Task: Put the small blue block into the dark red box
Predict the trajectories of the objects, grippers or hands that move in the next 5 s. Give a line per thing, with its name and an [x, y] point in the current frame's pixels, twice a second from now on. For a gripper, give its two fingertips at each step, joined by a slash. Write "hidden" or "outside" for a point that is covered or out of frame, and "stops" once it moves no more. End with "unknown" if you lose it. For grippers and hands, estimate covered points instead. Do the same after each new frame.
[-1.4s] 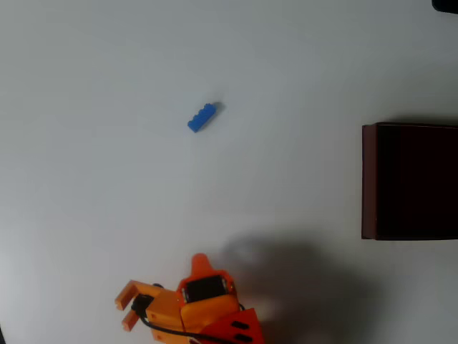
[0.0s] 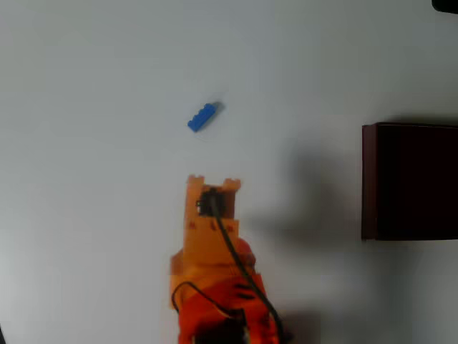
small blue block: [202, 118] [202, 118] hidden hidden hidden hidden hidden hidden hidden hidden [411, 201]
gripper: [200, 240]/[231, 241] [156, 189]/[184, 205] [169, 147]/[197, 166] [172, 140]/[199, 162] [171, 123]/[198, 145] [184, 116]/[212, 136] [191, 113]/[219, 133] [192, 111]/[209, 121] [215, 112]/[220, 114] [357, 144]/[362, 143] [416, 195]/[433, 192]

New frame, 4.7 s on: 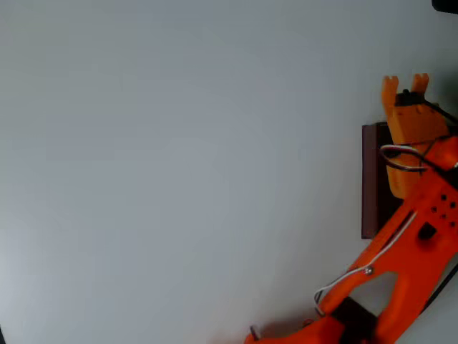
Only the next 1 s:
gripper: [398, 171]/[404, 170] [406, 194]/[426, 187] [310, 202]/[311, 201]

